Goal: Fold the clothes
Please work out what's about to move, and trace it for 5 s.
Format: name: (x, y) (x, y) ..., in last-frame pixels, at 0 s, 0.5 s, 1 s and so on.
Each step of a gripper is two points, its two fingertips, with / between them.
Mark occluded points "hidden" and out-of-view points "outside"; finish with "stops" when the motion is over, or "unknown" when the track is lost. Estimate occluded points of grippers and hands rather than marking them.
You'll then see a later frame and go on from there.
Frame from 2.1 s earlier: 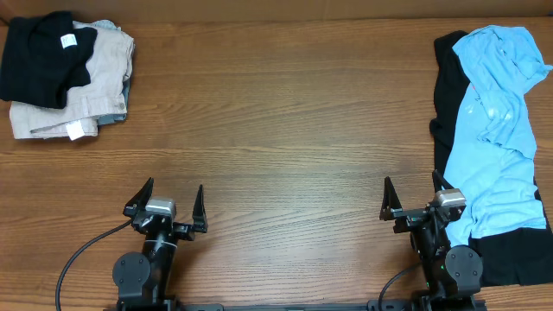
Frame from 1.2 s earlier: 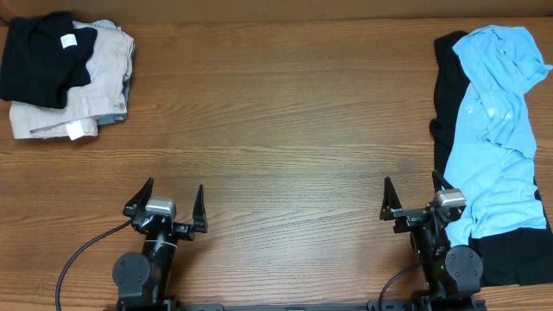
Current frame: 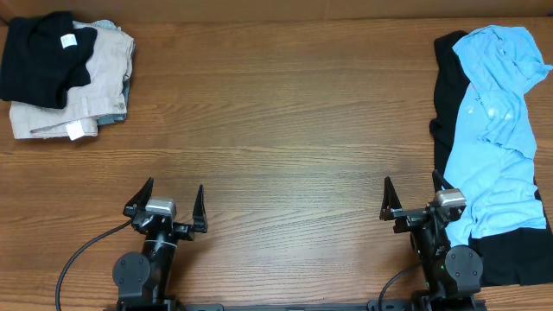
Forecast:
robot's left gripper: (154, 180)/(201, 186) (154, 180)/(200, 186) (153, 180)/(199, 186) (145, 180)/(194, 185) (139, 150)/(191, 157) (139, 105)/(189, 109) (208, 74)/(254, 86) (226, 66)/(270, 79) (237, 55)/(279, 67) (243, 60)/(282, 70) (242, 62)/(282, 72)
robot's right gripper: (387, 178)/(433, 172) (387, 178)/(433, 172) (388, 177)/(434, 171) (390, 176)/(436, 169) (398, 171)/(448, 163) (406, 131)/(460, 126) (387, 103)/(436, 102) (468, 98)/(507, 121) (484, 114)/(515, 134) (494, 123)/(516, 137) (488, 130)/(499, 138)

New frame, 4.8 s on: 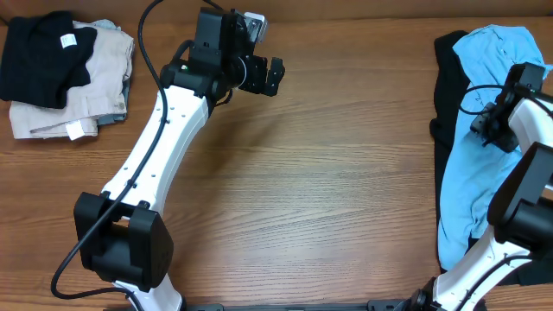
light blue t-shirt: (493, 141) (493, 141) (493, 141) (475, 137) (419, 151) (348, 188) (333, 191) stops
robot's left gripper: (243, 61)/(282, 71) (242, 62)/(282, 72) (241, 60)/(280, 70) (210, 30)/(253, 37) (126, 25)/(174, 23) (131, 37)/(179, 39) (243, 48)/(282, 69) (302, 87)/(329, 103) (299, 98)/(318, 108) (301, 104)/(313, 110) (305, 103)/(310, 106)
robot's right gripper: (484, 131)/(503, 143) (493, 133)/(493, 133) (487, 133)/(487, 133) (457, 81)/(457, 81) (257, 131)/(257, 131) (238, 169)/(262, 156) (369, 85)/(403, 92) (423, 80)/(456, 95) (419, 87)/(451, 101) (418, 85)/(449, 99) (418, 83)/(449, 97)

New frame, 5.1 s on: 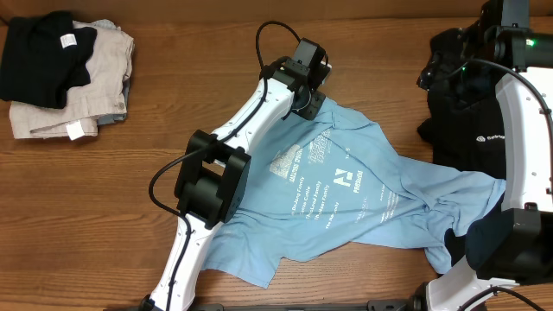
light blue t-shirt: (332, 190) (332, 190) (332, 190) (326, 185) (317, 175) (288, 169) (273, 168) (271, 169) (271, 169) (271, 169) (276, 158)
robot's left gripper: (302, 102)/(312, 107) (298, 104)/(310, 110) (303, 100)/(303, 100) (291, 21)/(291, 21) (248, 6)/(249, 6) outside outside (161, 7)/(162, 7) stops
robot's right gripper: (418, 83)/(449, 96) (418, 82)/(449, 96) (419, 82)/(450, 96) (406, 96)/(434, 107) (379, 115)/(408, 119) (349, 147)/(382, 148) (351, 172)/(381, 175) (355, 172)/(379, 176) (361, 173)/(376, 176) (362, 175)/(373, 177) (378, 162)/(378, 162)

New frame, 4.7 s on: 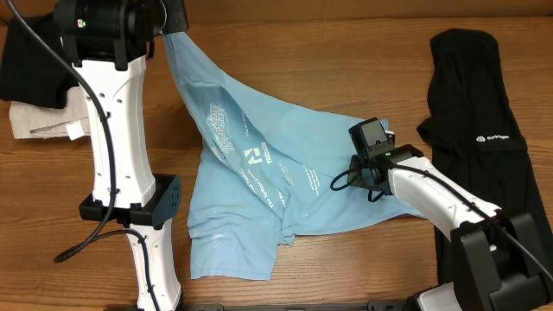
light blue t-shirt: (271, 169) (279, 150) (274, 146) (259, 163) (257, 169) (257, 169) (257, 169) (257, 169) (257, 169) (268, 160) (277, 167)
robot's left gripper: (162, 12)/(163, 11) (162, 8)/(162, 8) outside (151, 4)/(152, 4) (163, 11)/(164, 11) (165, 12)/(165, 12) (165, 14)/(166, 14) (165, 14)/(166, 14) (167, 15)/(168, 15) (166, 11)/(166, 11) (48, 27)/(49, 27)
robot's right gripper: (368, 177)/(368, 177) (404, 127)/(405, 127) (438, 120)/(438, 120) (408, 183)/(412, 185) (376, 192)/(389, 196) (366, 215)/(381, 219) (362, 219)/(377, 223) (361, 213)/(373, 217) (362, 207)/(365, 207) (381, 147)/(381, 147) (485, 83)/(485, 83)

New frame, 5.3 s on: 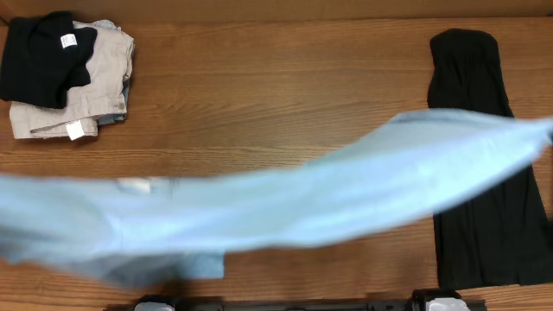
light blue t-shirt: (268, 200) (275, 177) (283, 153) (289, 131) (287, 144) (282, 153) (275, 155) stops
robot's left gripper: outside outside outside outside (186, 57)/(186, 57) (174, 63)/(175, 63) (177, 59)/(178, 59) (165, 95)/(165, 95) (157, 120)/(158, 120) (153, 123)/(158, 122) (118, 128)/(158, 116)
robot's right gripper: outside (547, 123)/(547, 123) (432, 31)/(433, 31) (420, 17)/(421, 17) (432, 73)/(432, 73) (429, 87)/(429, 87) (425, 101)/(425, 101) (424, 98)/(425, 98) (425, 109)/(426, 109) (404, 140)/(421, 146) (403, 120)/(428, 128)

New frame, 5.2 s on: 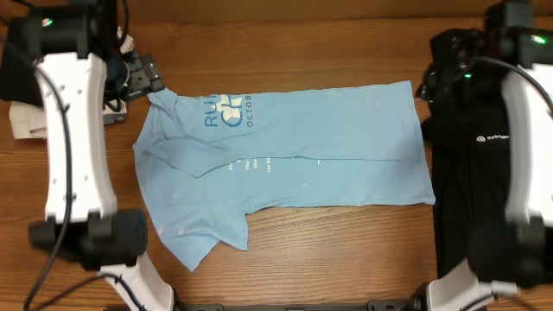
light blue t-shirt: (275, 159) (275, 159) (275, 159) (275, 159) (275, 159) (275, 159) (279, 152) (285, 143) (287, 142) (286, 145) (285, 147)
robot's left gripper: (109, 108)/(154, 91) (103, 144)/(158, 121) (170, 241)/(206, 218) (194, 266)/(216, 247) (197, 265)/(211, 250) (204, 254)/(204, 254) (182, 190)/(183, 190) (170, 155)/(170, 155) (166, 147)/(166, 147) (161, 156)/(161, 155) (148, 165)/(148, 165)
robot's right gripper: (417, 96)/(450, 107) (444, 135)/(488, 146) (417, 155)/(454, 167) (409, 159)/(445, 171) (409, 158)/(445, 170) (409, 158)/(445, 170) (404, 159)/(435, 171) (395, 188)/(419, 202) (404, 192)/(422, 207) (421, 211)/(422, 211) (431, 177)/(431, 177)

